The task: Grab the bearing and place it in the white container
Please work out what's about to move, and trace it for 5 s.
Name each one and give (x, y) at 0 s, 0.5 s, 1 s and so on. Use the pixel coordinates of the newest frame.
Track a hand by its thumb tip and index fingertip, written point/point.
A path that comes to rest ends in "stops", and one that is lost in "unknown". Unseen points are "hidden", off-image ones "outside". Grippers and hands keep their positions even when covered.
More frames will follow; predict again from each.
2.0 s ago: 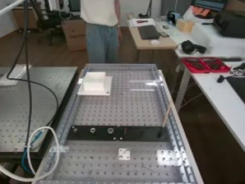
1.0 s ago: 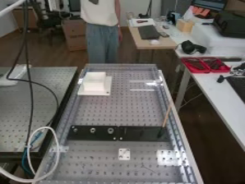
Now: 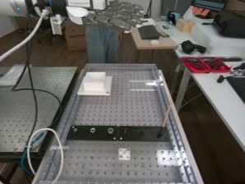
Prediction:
five-fingered robot hand: (117, 18)/(142, 8) (112, 43)/(137, 37) (105, 84)/(131, 81) (101, 105)/(120, 106) (100, 115)/(114, 114) (103, 119)/(115, 118) (107, 123)/(118, 122) (109, 125)/(119, 124) (108, 127)/(118, 125) (108, 128)/(117, 127) (108, 129)/(117, 129)
human hand in black glove on the left: outside outside (104, 10)/(110, 12) (103, 16)/(110, 19) (105, 22)/(111, 24) (107, 26)/(113, 29) (109, 29)/(115, 33) (109, 30)/(115, 33) (109, 31)/(115, 34) stops
bare human hand on the right: (119, 39)/(120, 42) outside (118, 39)/(119, 42) (117, 38)/(118, 42) (113, 35)/(115, 39) (111, 35)/(112, 39) (109, 36)/(110, 39) (108, 36)/(110, 39) (108, 34)/(109, 37) stops

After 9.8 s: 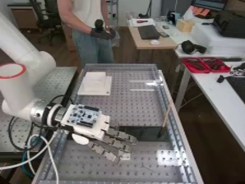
five-fingered robot hand: (108, 130)/(115, 129) (108, 130)/(115, 129) (108, 130)/(115, 129) (108, 120)/(115, 119) (107, 109)/(115, 108) (102, 90)/(110, 88) (98, 72)/(105, 70) (95, 63)/(101, 61) (92, 68)/(98, 67) (91, 72)/(104, 72) (95, 71)/(115, 72)
human hand in black glove on the left: (109, 34)/(114, 36) (109, 34)/(114, 37) (109, 34)/(114, 37) (108, 27)/(112, 29) (106, 21)/(111, 22) (101, 14)/(107, 16) (97, 10)/(102, 11) (95, 11)/(100, 13) (94, 15)/(99, 17) (95, 13)/(100, 15) (96, 11)/(101, 13)
bare human hand on the right: (107, 33)/(109, 36) (107, 33)/(109, 36) (107, 33)/(109, 37) (107, 36)/(109, 39) (107, 38)/(109, 41) (104, 38)/(106, 42) (101, 36)/(103, 40) (100, 35)/(102, 38) (101, 35)/(102, 38) (105, 34)/(107, 37) (110, 34)/(112, 37)

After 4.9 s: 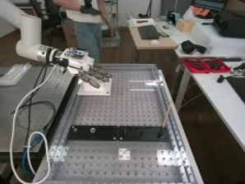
five-fingered robot hand: (92, 74)/(111, 76) (105, 58)/(130, 56) (119, 43)/(148, 37) (132, 28)/(167, 17) (132, 28)/(167, 18) (132, 29)/(167, 19) (133, 29)/(168, 19) (134, 28)/(169, 18) (132, 30)/(168, 21) stops

